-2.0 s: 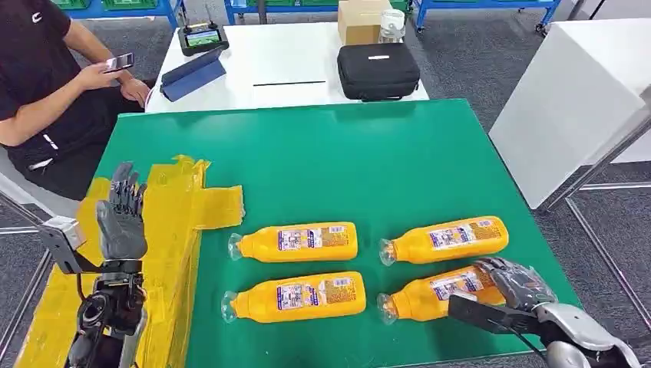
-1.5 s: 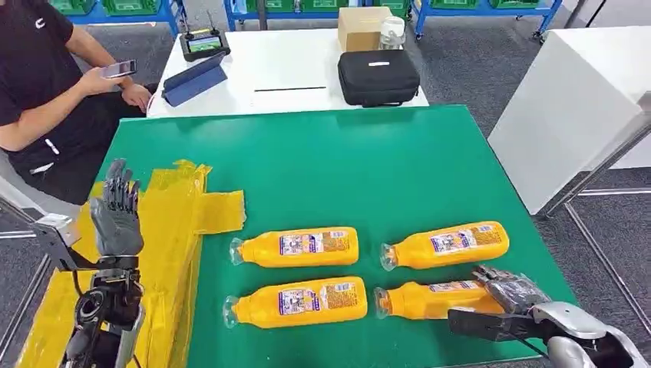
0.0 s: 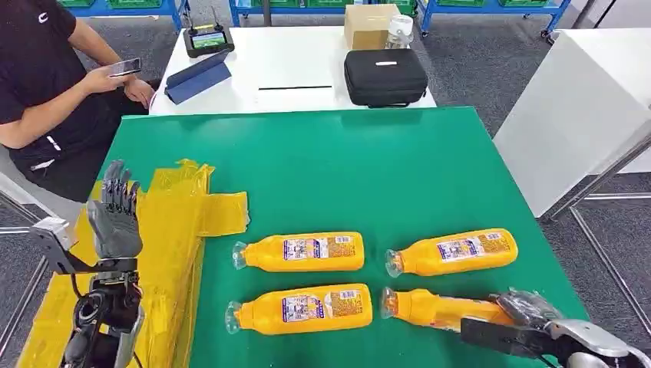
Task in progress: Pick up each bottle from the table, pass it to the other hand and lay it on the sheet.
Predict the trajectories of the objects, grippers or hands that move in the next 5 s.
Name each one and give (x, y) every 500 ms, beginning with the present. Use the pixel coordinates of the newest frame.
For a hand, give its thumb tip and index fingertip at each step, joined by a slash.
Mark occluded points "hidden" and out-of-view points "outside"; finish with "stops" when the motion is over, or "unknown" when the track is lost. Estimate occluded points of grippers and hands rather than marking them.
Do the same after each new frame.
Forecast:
orange detergent bottle: (453, 312) (529, 258) (491, 160) (293, 114) (202, 138) (189, 170) (190, 180) (183, 180) (140, 184) (98, 188) (118, 197)
left robot hand: (93, 204)/(112, 163) (75, 222)/(98, 177) (102, 209)/(118, 164) (175, 178)/(178, 147) (199, 171)/(192, 143) (201, 176)/(197, 146) (203, 184)/(203, 157) (201, 185)/(201, 164) (175, 193)/(165, 162) (148, 201)/(128, 160) (151, 207)/(141, 172)
right robot hand: (481, 331)/(491, 297) (529, 305)/(568, 265) (483, 218)/(520, 182) (321, 174)/(347, 134) (254, 192)/(268, 147) (236, 211)/(247, 175) (234, 218)/(242, 182) (244, 213)/(250, 176) (290, 192)/(289, 152) (337, 171)/(329, 127) (333, 226)/(321, 184)

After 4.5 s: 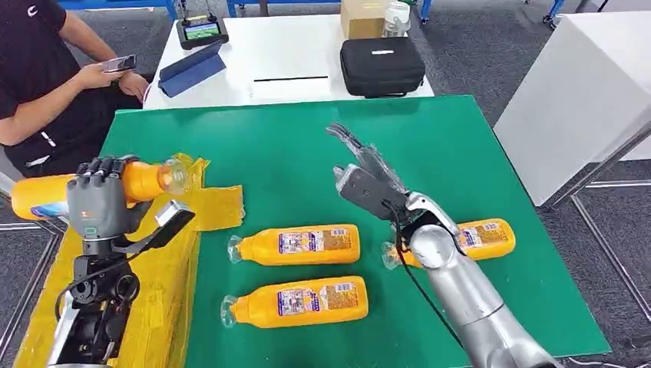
orange detergent bottle: (98, 188) (118, 197) (138, 206) (149, 196) (154, 174) (154, 175) (155, 181) (157, 179) (155, 153) (151, 98) (159, 89)
orange detergent bottle: (297, 303) (297, 303) (297, 303) (295, 304) (291, 305) (288, 307) (289, 310) (293, 311) (312, 281) (349, 219) (316, 169)
left robot hand: (148, 201)/(128, 160) (151, 207)/(141, 172) (154, 212)/(154, 185) (155, 208)/(157, 177) (155, 197)/(153, 156) (152, 184)/(148, 138) (153, 175)/(150, 130) (151, 173)/(152, 129) (133, 178)/(137, 138) (99, 191)/(106, 159) (144, 194)/(153, 166)
right robot hand: (337, 171)/(329, 127) (333, 226)/(321, 184) (329, 282)/(312, 241) (327, 308)/(310, 265) (327, 315)/(310, 266) (325, 321)/(312, 270) (329, 324)/(318, 277) (338, 331)/(327, 281) (352, 317)/(350, 263) (370, 276)/(388, 220) (339, 232)/(362, 178)
human hand on the left: (110, 64)/(125, 72) (110, 64)/(126, 72) (111, 63)/(126, 71) (113, 64)/(128, 72) (117, 65)/(130, 74) (141, 65)/(152, 74) (164, 62)/(174, 69) (146, 77)/(155, 84) (135, 96)/(144, 105) (150, 105)/(165, 117) (148, 81)/(160, 95)

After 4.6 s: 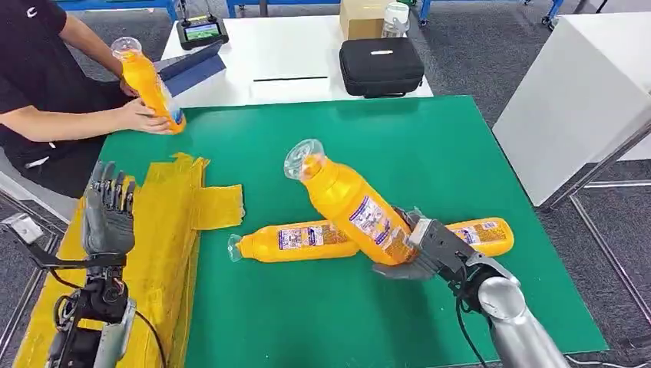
orange detergent bottle: (151, 87) (161, 89) (168, 90) stops
orange detergent bottle: (356, 206) (306, 160) (237, 146) (187, 170) (174, 180) (168, 188) (167, 192) (170, 190) (164, 190) (140, 200) (163, 216)
left robot hand: (93, 194)/(100, 163) (157, 194)/(166, 167) (202, 192)/(210, 169) (196, 187)/(207, 158) (194, 190)/(208, 163) (194, 196)/(210, 171) (195, 197)/(211, 175) (200, 193)/(211, 176) (189, 196)/(191, 177) (151, 215)/(143, 176) (175, 225)/(173, 192)
right robot hand: (373, 267)/(396, 211) (330, 223)/(353, 170) (275, 207)/(300, 152) (238, 229)/(251, 169) (229, 240)/(237, 178) (224, 249)/(230, 187) (223, 253)/(228, 191) (225, 251)/(231, 190) (249, 235)/(258, 177) (307, 202)/(314, 156) (316, 220)/(318, 174)
human hand on the left: (153, 107)/(169, 119) (146, 74)/(157, 89) (144, 60)/(153, 76) stops

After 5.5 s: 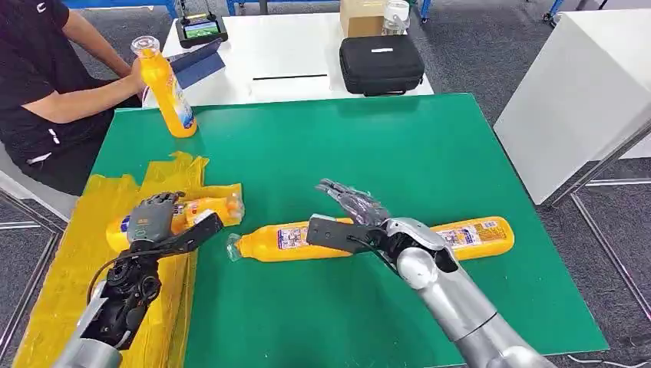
orange detergent bottle: (173, 221) (177, 213) (181, 205) (174, 175) (168, 145) (163, 136) (158, 126) (154, 117) stops
orange detergent bottle: (296, 241) (291, 241) (286, 241) (289, 242) (292, 244) (290, 258) (288, 271) (286, 285) stops
left robot hand: (183, 228)/(184, 194) (199, 219)/(201, 184) (215, 210)/(218, 174) (197, 197)/(206, 160) (180, 184)/(194, 145) (174, 187)/(191, 145) (169, 189)/(187, 145) stops
right robot hand: (318, 234)/(316, 186) (325, 259)/(315, 209) (332, 285)/(314, 232) (333, 277)/(325, 227) (335, 268)/(337, 223) (322, 271)/(316, 217) (309, 274)/(295, 212) (296, 278)/(275, 206) (270, 313)/(246, 249) (278, 301)/(267, 244) (286, 310)/(271, 259)
human hand on the left: (143, 62)/(152, 78) (136, 107)/(145, 118) (128, 152)/(138, 159) (135, 153)/(143, 168) (141, 153)/(148, 177) (140, 128)/(148, 147) (139, 103)/(148, 117) (138, 78)/(148, 86) stops

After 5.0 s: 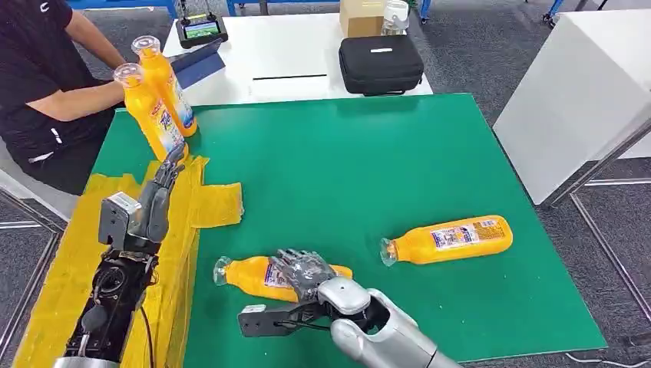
orange detergent bottle: (286, 280) (289, 292) (292, 291) (297, 281) (315, 251) (331, 196) (297, 172) (253, 176) (235, 177) (228, 182) (223, 186)
left robot hand: (165, 190)/(184, 144) (164, 181)/(184, 139) (172, 175)/(191, 135) (172, 172)/(194, 136) (166, 178)/(185, 152) (175, 193)/(184, 175) (205, 193)/(206, 161) (216, 185)/(215, 139) (220, 180)/(217, 129) (211, 171)/(222, 143) (205, 165)/(228, 157)
right robot hand: (286, 310)/(271, 259) (291, 313)/(284, 265) (297, 314)/(296, 268) (304, 309)/(302, 261) (317, 285)/(326, 236) (324, 234)/(349, 187) (296, 208)/(316, 158) (261, 212)/(273, 159) (245, 212)/(256, 158) (238, 214)/(246, 166) (235, 217)/(240, 170)

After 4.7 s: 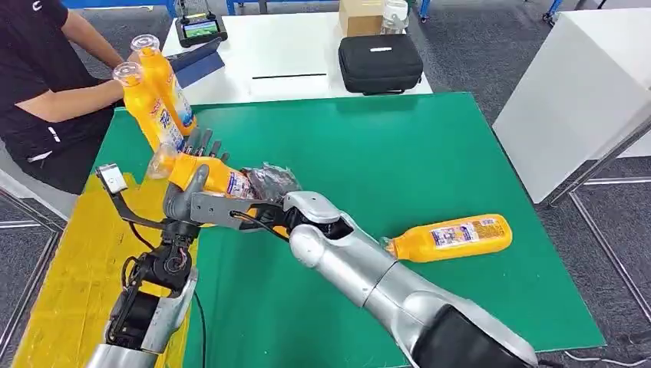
orange detergent bottle: (223, 186) (223, 186) (224, 187) (230, 183) (201, 179) (151, 177) (117, 179) (154, 201) (190, 222) stops
left robot hand: (205, 166)/(226, 153) (204, 165)/(229, 160) (206, 165)/(226, 160) (217, 162)/(229, 154) (200, 170)/(207, 150) (166, 185)/(168, 149) (146, 201)/(145, 152) (186, 220)/(190, 175) (225, 239)/(235, 199) (214, 220)/(216, 185) (163, 203)/(165, 168)
right robot hand: (235, 217)/(240, 171) (235, 217)/(240, 170) (236, 218)/(239, 167) (240, 217)/(240, 159) (263, 214)/(263, 157) (299, 210)/(300, 159) (329, 208)/(333, 161) (339, 209)/(344, 165) (349, 210)/(355, 168) (385, 231)/(394, 180) (443, 261)/(459, 200)
human hand on the left: (136, 75)/(146, 84) (122, 72)/(133, 83) (130, 62)/(140, 72) (132, 65)/(142, 76) (133, 67)/(143, 78) (134, 68)/(143, 79) (134, 69)/(143, 79) (134, 69)/(143, 79) (134, 69)/(143, 79) (124, 106)/(133, 118) (137, 157)/(139, 174)

